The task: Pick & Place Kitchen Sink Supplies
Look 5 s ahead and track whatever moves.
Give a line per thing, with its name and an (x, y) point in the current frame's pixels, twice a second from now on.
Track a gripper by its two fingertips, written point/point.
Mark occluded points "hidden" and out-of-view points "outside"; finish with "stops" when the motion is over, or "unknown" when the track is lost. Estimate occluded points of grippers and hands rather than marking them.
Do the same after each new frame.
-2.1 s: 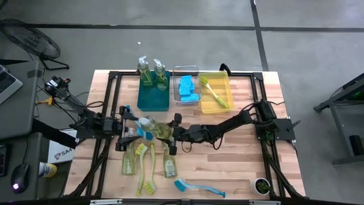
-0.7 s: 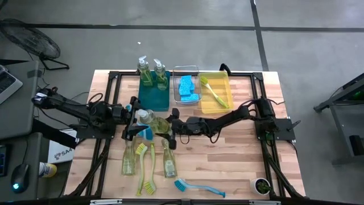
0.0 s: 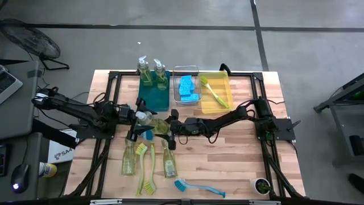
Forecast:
robot's left gripper: (157, 116)/(154, 129) (157, 116)/(154, 128) (157, 117)/(154, 129) (158, 114)/(156, 127) (154, 106)/(155, 117) (155, 107)/(155, 118) (156, 109)/(156, 120) (156, 110)/(156, 122) stops
robot's right gripper: (155, 131)/(156, 121) (155, 131)/(156, 121) (155, 131)/(156, 121) (155, 132)/(157, 119) (160, 127)/(163, 114) (161, 131)/(163, 118) (164, 132)/(164, 119) (166, 135)/(165, 121) (168, 135)/(167, 121) (173, 136)/(172, 122) (171, 138)/(170, 124)

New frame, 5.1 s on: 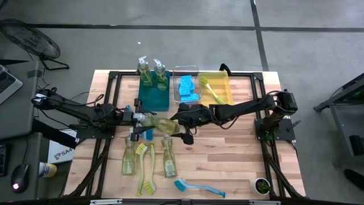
green soap pump bottle: (160, 124) (159, 120) (152, 106) (142, 95) (146, 86) stops
robot's left gripper: (157, 112)/(156, 124) (157, 110)/(157, 121) (149, 95)/(154, 104) (141, 85)/(147, 91) (144, 76)/(150, 81) (143, 72)/(149, 75) (144, 72)/(151, 75) (143, 73)/(151, 76) (142, 74)/(151, 78) (141, 74)/(150, 79) (138, 73)/(151, 80)
robot's right gripper: (171, 138)/(169, 123) (170, 133)/(170, 117) (174, 124)/(177, 109) stops

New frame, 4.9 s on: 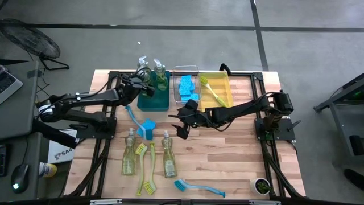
robot's left gripper: (139, 74)/(152, 80) (135, 76)/(148, 83) (138, 82)/(146, 91) (135, 85)/(142, 95) (137, 87)/(143, 98) (139, 89)/(144, 101) stops
robot's right gripper: (172, 125)/(177, 111) (172, 125)/(177, 111) (173, 131)/(180, 120) (174, 135)/(182, 127) (175, 147)/(184, 140) (192, 175)/(196, 161) (208, 191)/(213, 175) (209, 198)/(214, 184) (211, 193)/(214, 179) (213, 191)/(215, 182) (212, 191)/(213, 188)

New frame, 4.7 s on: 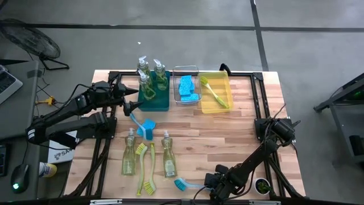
blue dish brush: (197, 186) (196, 186) (202, 174) (208, 144) (213, 111) (215, 93) (215, 90) (215, 87) (215, 85) (214, 85) (217, 86)
robot's right gripper: (212, 192)/(214, 185) (211, 191)/(212, 188) (217, 183)/(218, 180) (220, 153)/(222, 151) (227, 120)/(229, 119) (228, 103)/(231, 102) (229, 94)/(231, 92) (226, 92)/(228, 90) (223, 94)/(225, 92) (223, 93)/(225, 92) (227, 94)/(229, 93)

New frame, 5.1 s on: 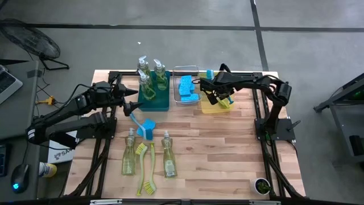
robot's left gripper: (138, 91)/(143, 102) (138, 91)/(143, 102) (138, 91)/(143, 102) (138, 92)/(143, 103) (138, 99)/(141, 110) (135, 101)/(138, 111) (135, 101)/(138, 111) (134, 104)/(139, 111) (131, 113)/(137, 117) (160, 120)/(163, 128) (145, 133)/(155, 141)
robot's right gripper: (227, 94)/(229, 93) (226, 95)/(228, 94) (223, 98)/(229, 94) (217, 96)/(225, 91) (207, 106)/(214, 99) (205, 112)/(213, 106) (200, 117)/(207, 110) (204, 100)/(212, 94) (211, 97)/(220, 91) (211, 111)/(218, 105) (211, 125)/(217, 118)

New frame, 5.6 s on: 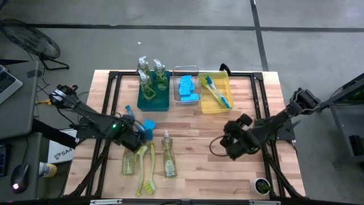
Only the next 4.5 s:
green dish soap bottle: (129, 155) (129, 155) (129, 155) (129, 155) (129, 155) (129, 155) (129, 155) (130, 153) (136, 145) (153, 126)
robot's left gripper: (127, 131)/(141, 135) (127, 129)/(141, 133) (125, 131)/(140, 134) (123, 137)/(137, 140) (125, 139)/(139, 142) (126, 140)/(137, 142) (127, 140)/(136, 142) (128, 139)/(137, 141) (133, 130)/(143, 133) (151, 107)/(160, 111)
robot's right gripper: (224, 128)/(231, 120) (228, 144)/(233, 136) (228, 148)/(233, 140) (227, 151)/(231, 143) stops

